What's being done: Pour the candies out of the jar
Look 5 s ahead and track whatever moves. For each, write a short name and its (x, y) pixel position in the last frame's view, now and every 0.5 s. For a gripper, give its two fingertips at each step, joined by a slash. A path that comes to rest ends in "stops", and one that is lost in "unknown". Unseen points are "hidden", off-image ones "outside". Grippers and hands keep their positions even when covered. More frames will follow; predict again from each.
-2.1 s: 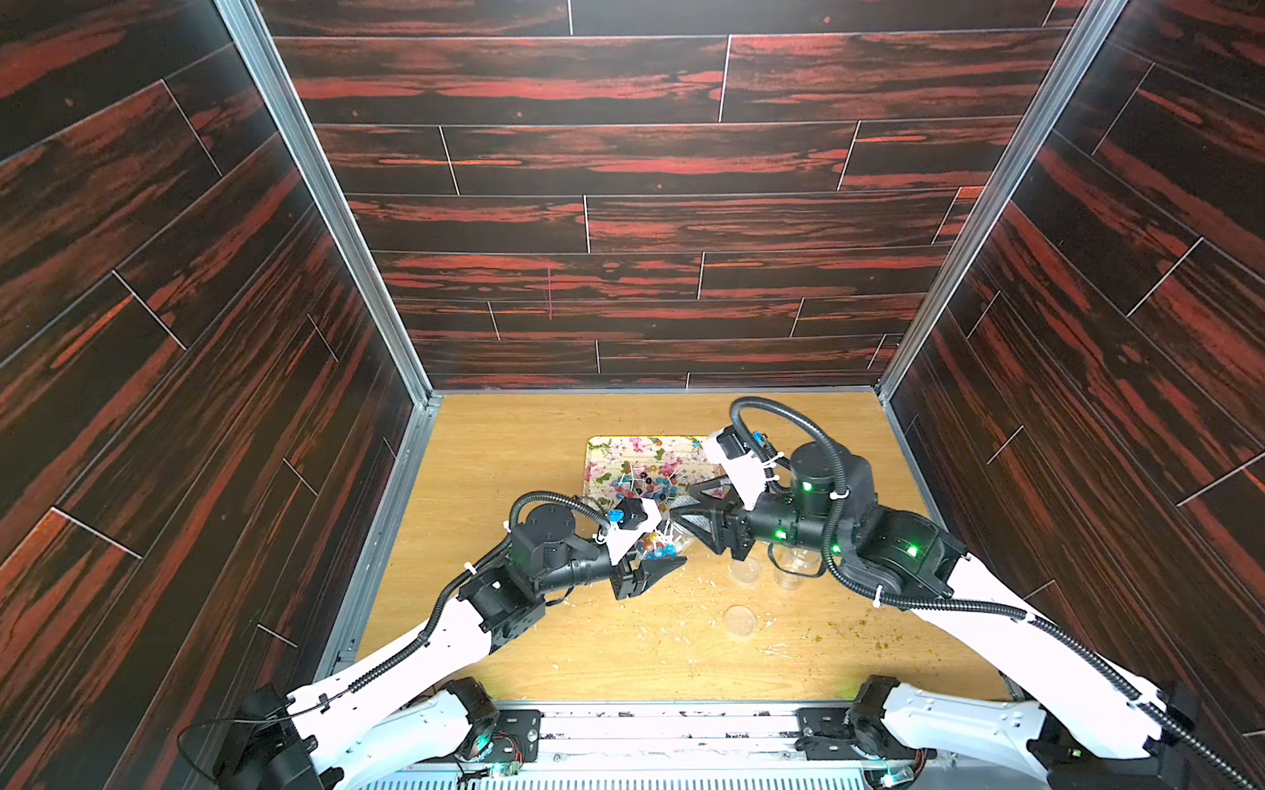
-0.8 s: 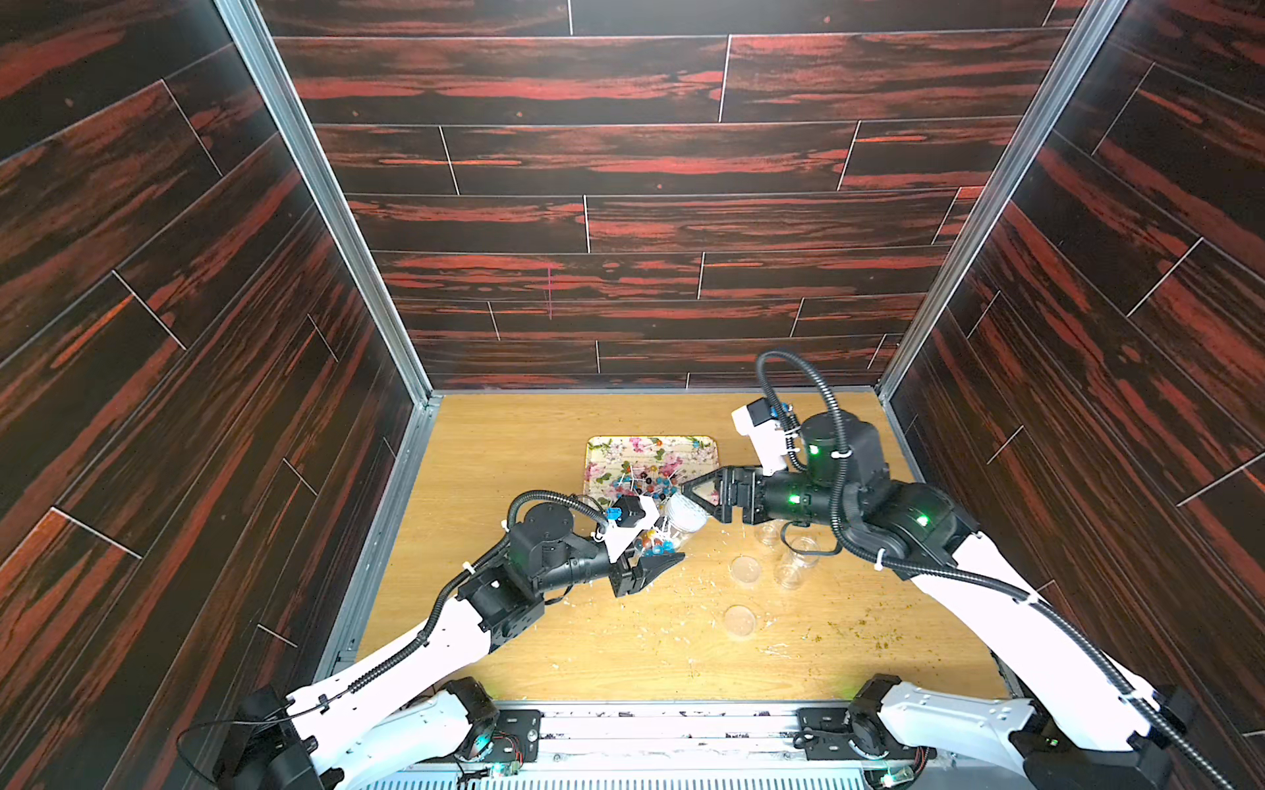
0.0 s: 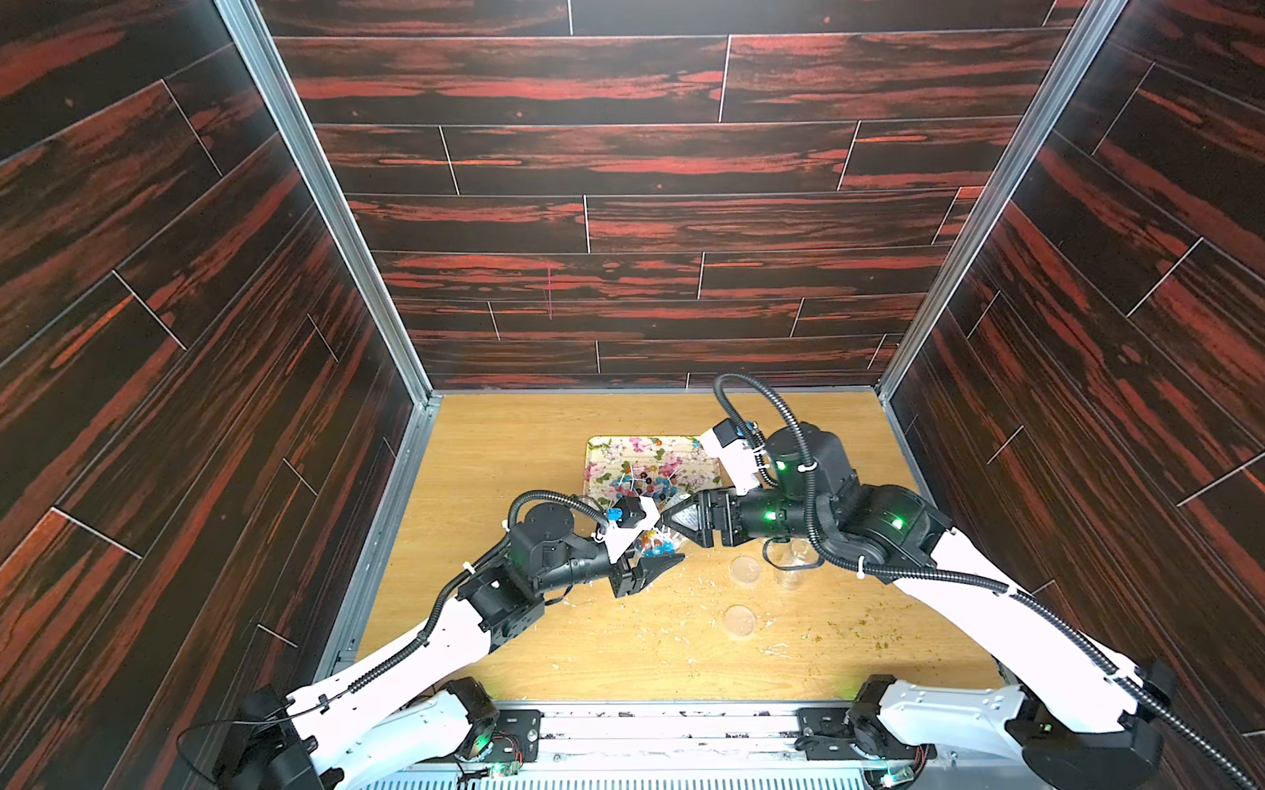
robot's right gripper: (663, 518)/(692, 512) (668, 518)/(691, 508) (677, 530)/(691, 504) (685, 537)/(701, 489) (693, 519)/(721, 490) (666, 509)/(705, 495) (666, 508)/(699, 499) (669, 512)/(692, 503) (682, 523)/(695, 498) stops

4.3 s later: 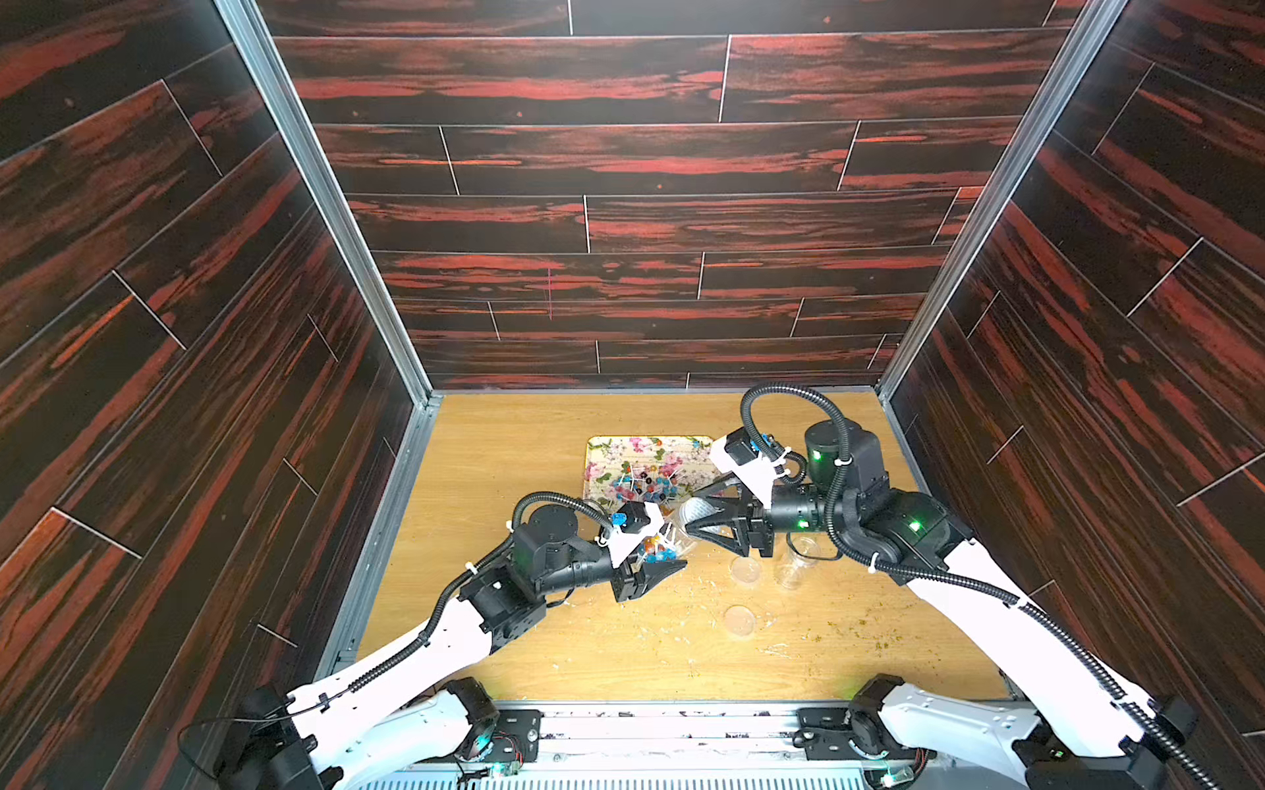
white jar lid: (698, 513) (701, 504) (704, 494) (717, 496) (725, 527) (721, 553) (715, 562) (709, 571) stops
robot's right gripper: (688, 526)/(696, 498) (688, 522)/(694, 493) (689, 506)/(698, 480) (709, 498)/(722, 474) (711, 533)/(726, 516) (705, 554)/(723, 543) (690, 568)/(710, 559) (692, 574)/(714, 565) (690, 574)/(717, 565) (685, 559)/(715, 548) (690, 507)/(724, 497)

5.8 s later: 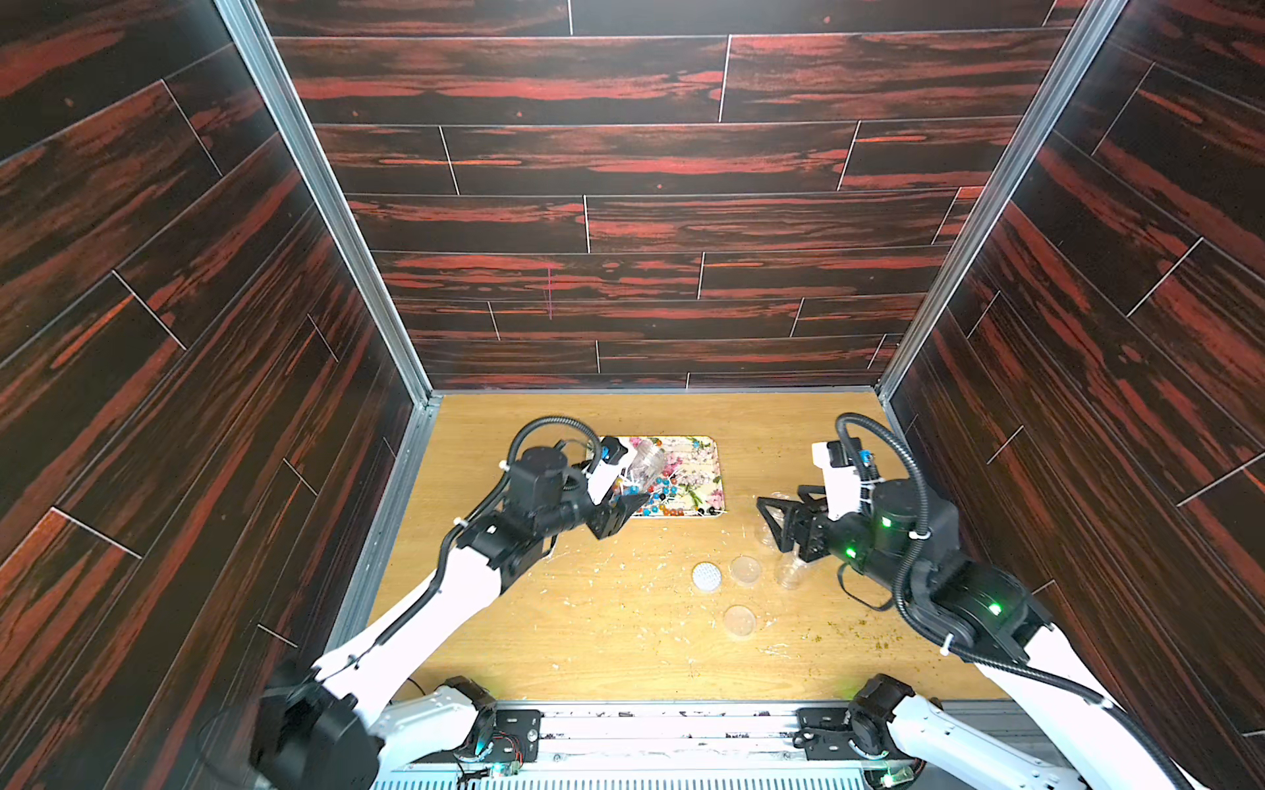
clear plastic jar: (638, 472) (635, 470) (620, 472) (606, 477) (603, 476) (598, 471) (598, 470) (602, 470) stops
colorful candies: (627, 492) (625, 488) (610, 488) (597, 493) (595, 489) (592, 483) (591, 480) (596, 478) (600, 475) stops
robot's left gripper: (627, 474)/(647, 497) (629, 478)/(648, 496) (611, 481)/(630, 496) (596, 495)/(615, 505) (593, 498)/(612, 505) (585, 493)/(607, 499) (582, 493)/(604, 500) (586, 494)/(608, 504) (584, 494)/(604, 508) (583, 478)/(602, 496) (580, 480)/(597, 498)
robot's right gripper: (759, 501)/(798, 491) (779, 512)/(822, 503) (785, 515)/(830, 507) (782, 522)/(826, 513) stops

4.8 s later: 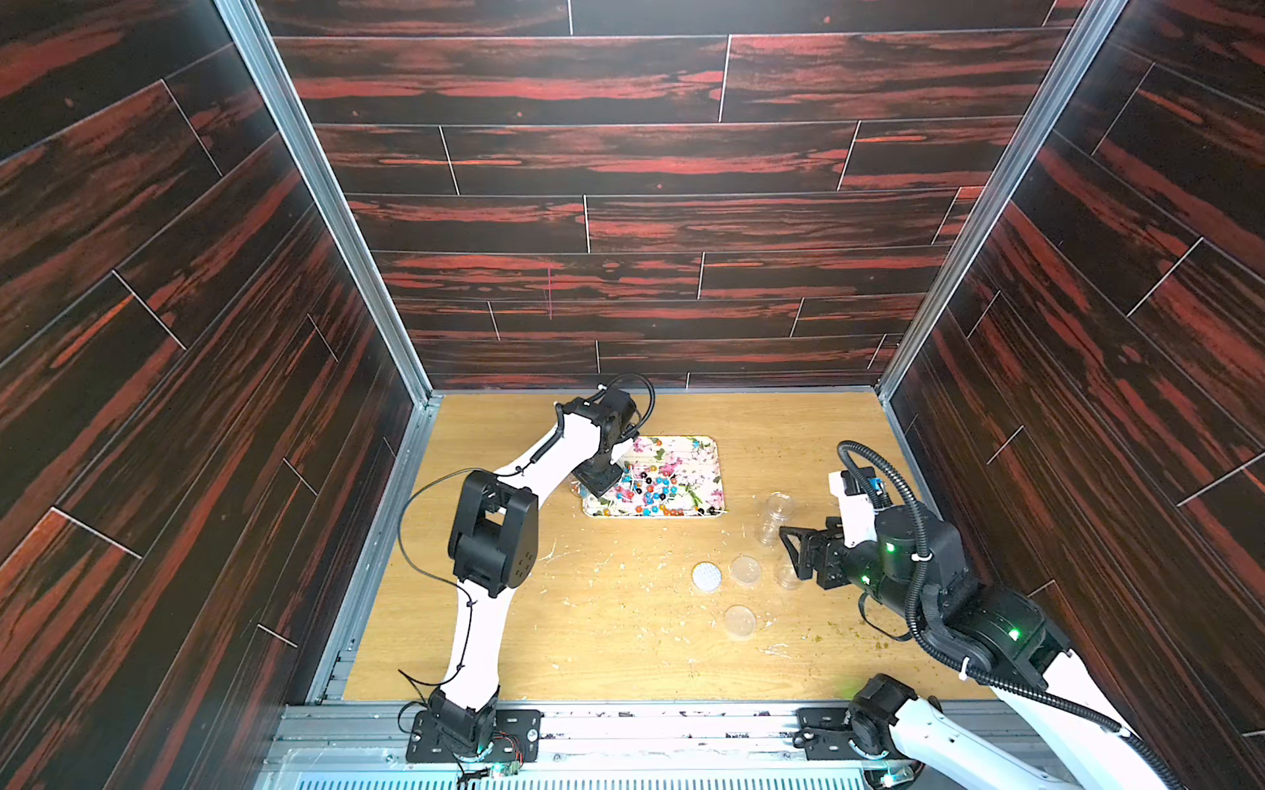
clear plastic jar: (609, 466) (611, 470) (617, 474) (623, 474) (630, 475) (632, 475) stops
colorful candies: (603, 472) (607, 474) (613, 478) (619, 480) (624, 483) stops
robot's left gripper: (581, 474)/(599, 493) (581, 478)/(595, 499) (584, 476)/(595, 499) (586, 471)/(594, 496) (589, 469)/(594, 495) (591, 464)/(595, 491) (594, 451)/(599, 478) (593, 454)/(598, 481) (593, 453)/(599, 480) (602, 427)/(610, 455) (595, 464)/(602, 491)

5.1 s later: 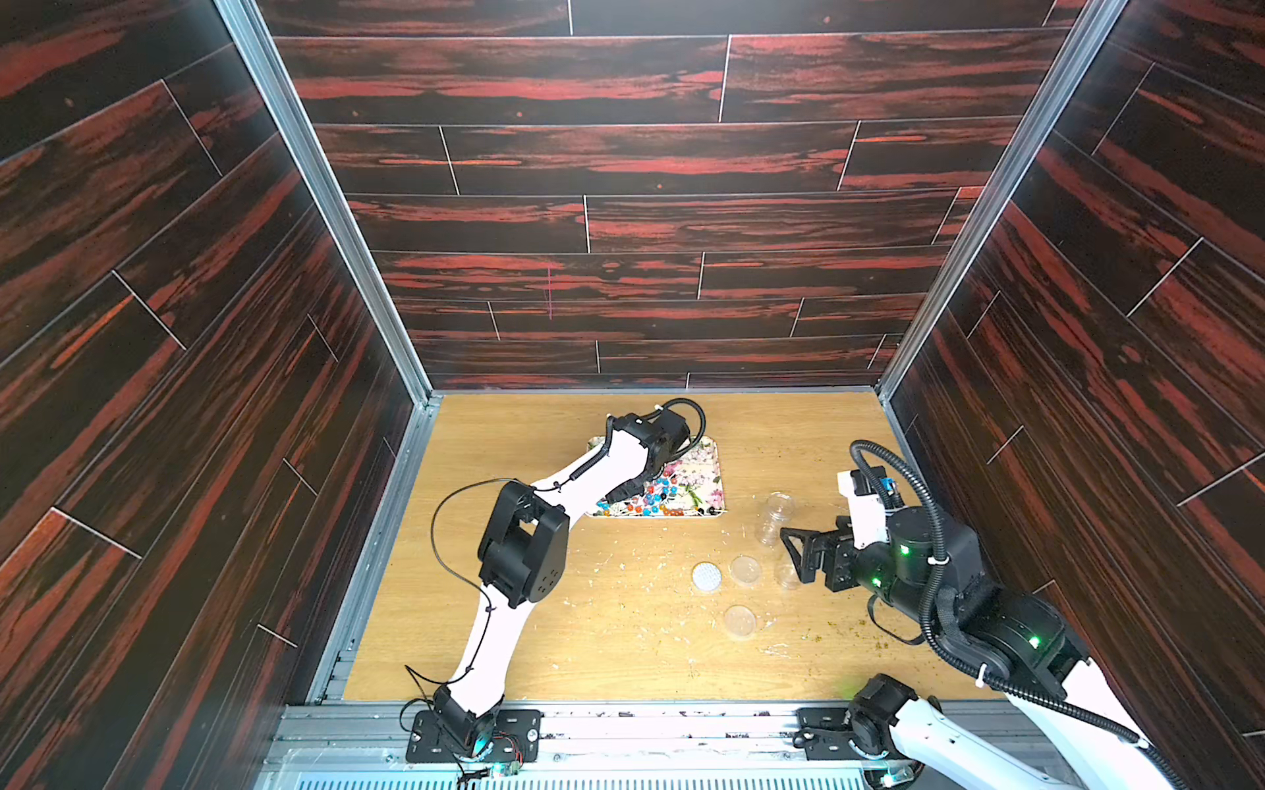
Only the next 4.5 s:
clear plastic jar: (635, 468) (635, 464) (637, 475) (640, 502) (563, 598) (486, 646) (500, 646) stops
robot's left gripper: (597, 464)/(606, 491) (616, 430)/(635, 455) (632, 433)/(655, 456) (641, 440)/(665, 466) (632, 465)/(656, 487) (620, 482)/(646, 495) (600, 470)/(634, 482) (441, 474)/(490, 459) (425, 522)/(472, 500) (445, 508)/(492, 492)
robot's right gripper: (781, 532)/(835, 521) (782, 524)/(833, 514) (761, 509)/(802, 501) (753, 466)/(773, 466) (738, 479)/(752, 480) (741, 505)/(756, 508) (747, 503)/(768, 505) (812, 454)/(863, 460) (831, 508)/(879, 521) (826, 488)/(873, 497)

